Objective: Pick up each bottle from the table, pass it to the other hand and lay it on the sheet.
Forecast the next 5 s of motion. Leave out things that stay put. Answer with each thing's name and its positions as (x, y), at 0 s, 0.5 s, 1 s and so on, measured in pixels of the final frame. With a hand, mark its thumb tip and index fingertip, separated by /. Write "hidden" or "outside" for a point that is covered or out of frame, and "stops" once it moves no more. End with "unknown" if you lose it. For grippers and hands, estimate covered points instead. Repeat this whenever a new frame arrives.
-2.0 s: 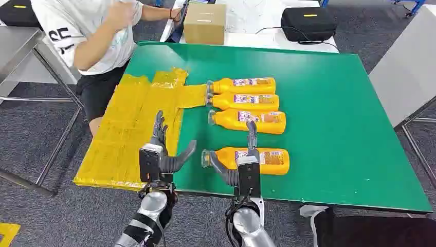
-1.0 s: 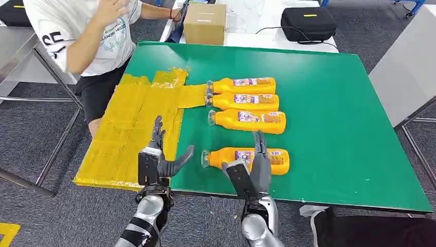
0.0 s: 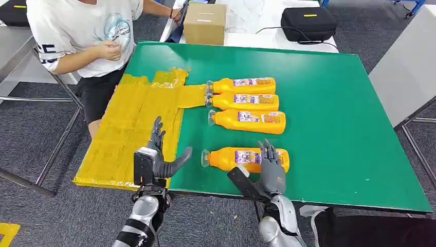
orange detergent bottle: (248, 161) (247, 158) (246, 152) (240, 143) (223, 127) (206, 123) (195, 124) (188, 125) (177, 123) (155, 122) (141, 133)
orange detergent bottle: (249, 121) (248, 121) (248, 122) (248, 122) (249, 121) (249, 121) (249, 121) (249, 121) (250, 123) (252, 132) (254, 149)
left robot hand: (190, 147)/(159, 117) (190, 148)/(162, 116) (191, 148)/(165, 115) (193, 144)/(167, 111) (198, 138)/(172, 105) (206, 140)/(181, 107) (200, 144)/(181, 113) (192, 144)/(176, 116) (186, 135)/(165, 109) (171, 127)/(150, 103) (155, 143)/(150, 119)
right robot hand: (242, 169)/(260, 141) (241, 167)/(252, 136) (244, 163)/(248, 136) (237, 156)/(244, 132) (217, 144)/(231, 118) (206, 144)/(217, 113) (195, 146)/(206, 114) (188, 148)/(200, 118) (194, 144)/(219, 110) (208, 132)/(243, 98) (211, 131)/(245, 96)
human hand on the left: (117, 43)/(121, 47) (117, 45)/(120, 49) (120, 49)/(124, 53) (123, 51)/(127, 54) (123, 49)/(127, 53) (123, 50)/(127, 53) (123, 49)/(127, 53) (120, 36)/(124, 39) (175, 70)/(185, 72) (214, 110)/(231, 109) (200, 69)/(212, 72)

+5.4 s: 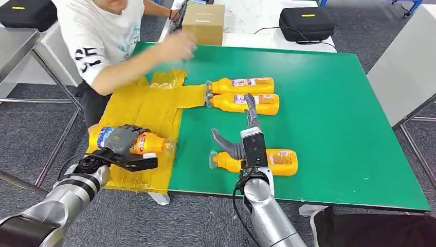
orange detergent bottle: (129, 141) (129, 137) (130, 136) (129, 142) (129, 139) (134, 98) (145, 74) stops
orange detergent bottle: (255, 162) (256, 162) (256, 162) (256, 162) (260, 163) (267, 163) (275, 160) (281, 160) (264, 146) (246, 151) (244, 154)
left robot hand: (142, 156)/(150, 131) (144, 154)/(148, 123) (145, 151)/(139, 112) (158, 144)/(139, 102) (163, 139)/(141, 100) (166, 138)/(143, 100) (167, 137)/(146, 98) (170, 134)/(151, 95) (173, 130)/(153, 92) (175, 129)/(155, 92) (178, 130)/(158, 94)
right robot hand: (213, 130)/(247, 95) (211, 129)/(245, 94) (210, 129)/(242, 94) (212, 149)/(240, 112) (229, 161)/(251, 128) (248, 169)/(263, 139) (262, 167)/(268, 144) (270, 167)/(272, 144) (256, 156)/(258, 134) (240, 156)/(240, 129) (233, 152)/(233, 124)
human hand on the left: (189, 35)/(196, 42) (115, 37)/(120, 42) (96, 39)/(100, 44) (107, 96)/(98, 107) (111, 115)/(102, 126) (112, 87)/(107, 98) (122, 63)/(119, 72) (127, 63)/(122, 72) (122, 61)/(114, 67) (117, 51)/(112, 59) (113, 45)/(110, 51)

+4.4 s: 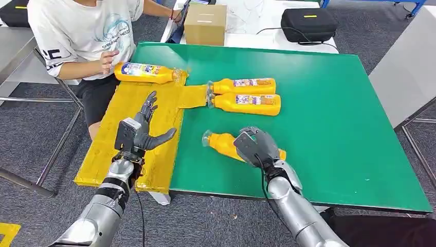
orange detergent bottle: (246, 150) (244, 154) (243, 157) (244, 156) (245, 154) (252, 153) (260, 152) (260, 147) (241, 137) (213, 125) (200, 119)
orange detergent bottle: (246, 104) (246, 104) (246, 104) (246, 104) (246, 104) (247, 104) (247, 105) (245, 105) (245, 104) (248, 108) (258, 127)
left robot hand: (175, 129)/(155, 91) (177, 130)/(157, 93) (180, 131)/(161, 96) (179, 133)/(159, 98) (178, 135)/(158, 101) (175, 137)/(156, 103) (173, 137)/(155, 102) (174, 134)/(157, 99) (184, 130)/(167, 96) (198, 128)/(179, 95) (205, 130)/(183, 101)
right robot hand: (242, 156)/(241, 130) (234, 153)/(234, 126) (228, 150)/(232, 117) (231, 154)/(240, 122) (235, 160)/(246, 130) (246, 164)/(255, 135) (257, 164)/(260, 138) (260, 160)/(264, 135) (238, 152)/(248, 126) (206, 144)/(222, 117) (197, 142)/(211, 112)
human hand on the left: (119, 52)/(112, 60) (113, 46)/(108, 54) (114, 38)/(116, 40) (113, 38)/(117, 41) (117, 30)/(122, 34) (120, 31)/(125, 35) (123, 34)/(127, 39) (122, 35)/(126, 40) (154, 61)/(163, 61) (203, 100)/(218, 96) (218, 127)/(234, 127)

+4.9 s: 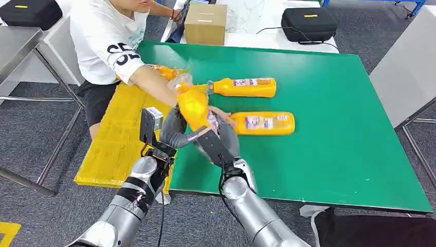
orange detergent bottle: (200, 118) (197, 121) (194, 124) (175, 120) (149, 113) (135, 117) (139, 135) (141, 141) (141, 142) (141, 142) (139, 135)
orange detergent bottle: (258, 123) (259, 141) (260, 158) (260, 162) (260, 162) (260, 162) (260, 162) (260, 162) (260, 162) (262, 162) (266, 162)
left robot hand: (206, 129)/(183, 101) (201, 133)/(180, 103) (196, 136)/(178, 105) (183, 127)/(164, 97) (166, 118)/(150, 87) (154, 129)/(154, 96) (156, 150)/(165, 122) (160, 156)/(169, 126) (165, 156)/(166, 122) (167, 149)/(152, 112) (164, 141)/(144, 107)
right robot hand: (198, 142)/(212, 113) (194, 144)/(209, 109) (190, 146)/(206, 105) (194, 137)/(218, 98) (202, 126)/(234, 91) (207, 125)/(239, 89) (205, 127)/(236, 89) (203, 129)/(233, 92) (203, 135)/(230, 98) (218, 154)/(238, 121) (244, 167)/(260, 142)
human hand on the left: (219, 123)/(235, 123) (212, 143)/(228, 141) (204, 163)/(221, 158) (149, 98)/(163, 94) (92, 25)/(105, 24) (89, 26)/(106, 25) (104, 52)/(116, 59) (111, 82)/(116, 90) (116, 99)/(114, 107) (119, 95)/(114, 106) (117, 117)/(108, 132)

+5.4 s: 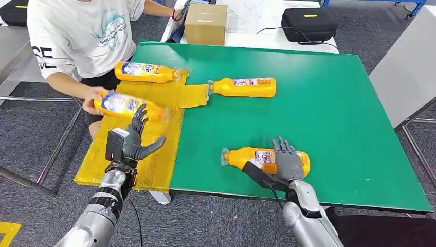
orange detergent bottle: (131, 108) (140, 89) stops
orange detergent bottle: (268, 162) (270, 151) (277, 151) (257, 141) (218, 135) (211, 122) (203, 125) (202, 128) (200, 133) (193, 137) (171, 128)
left robot hand: (164, 138)/(144, 104) (164, 138)/(146, 104) (167, 134)/(150, 100) (173, 131)/(154, 99) (196, 132)/(178, 100) (203, 132)/(187, 98) (200, 135)/(181, 104) (201, 137)/(181, 108) (204, 139)/(183, 113) (198, 138)/(177, 116) (181, 129)/(157, 109)
right robot hand: (259, 170)/(273, 140) (266, 164)/(273, 137) (275, 163)/(279, 139) (255, 154)/(263, 132) (211, 151)/(225, 125) (206, 143)/(222, 115) (200, 144)/(215, 117) (198, 147)/(212, 120) (194, 150)/(208, 124) (188, 156)/(202, 126) (196, 145)/(221, 108)
human hand on the left: (108, 91)/(102, 101) (113, 72)/(112, 81) (109, 121)/(99, 135) (108, 115)/(102, 127) (116, 104)/(113, 114) (117, 104)/(114, 114) (117, 104)/(114, 114) (117, 104)/(114, 114) (117, 104)/(114, 114) (117, 104)/(114, 114) (124, 84)/(128, 91)

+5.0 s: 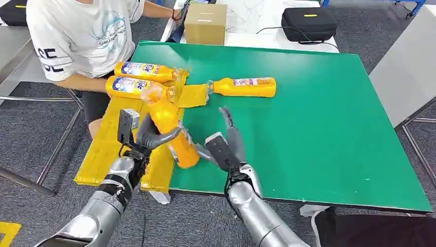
orange detergent bottle: (171, 128) (160, 134) (149, 141) (151, 137) (152, 136) (151, 143) (151, 142) (151, 142) (146, 136) (127, 110) (121, 106)
orange detergent bottle: (243, 87) (243, 87) (243, 87) (243, 87) (243, 87) (267, 128) (264, 140) (260, 151) (267, 153) (272, 153) (271, 154)
left robot hand: (181, 129)/(157, 109) (171, 141)/(164, 120) (161, 154)/(172, 131) (161, 150)/(170, 121) (161, 142)/(157, 104) (159, 133)/(136, 98) (163, 135)/(142, 102) (167, 137)/(148, 106) stops
right robot hand: (196, 145)/(221, 108) (203, 139)/(231, 102) (209, 132)/(240, 96) (206, 132)/(238, 95) (206, 132)/(236, 96) (215, 136)/(245, 104) (233, 149)/(258, 120) (251, 162)/(271, 135) (263, 166)/(279, 138) (268, 161)/(281, 132) (268, 163)/(276, 134)
human hand on the left: (124, 84)/(128, 91) (165, 87)/(173, 86) (206, 90)/(219, 81) (209, 92)/(223, 81) (217, 93)/(230, 79) (232, 132)/(247, 123) (219, 117)/(232, 114) (206, 101)/(217, 105) (135, 110)/(130, 123) (112, 92)/(104, 105) (107, 87)/(99, 100)

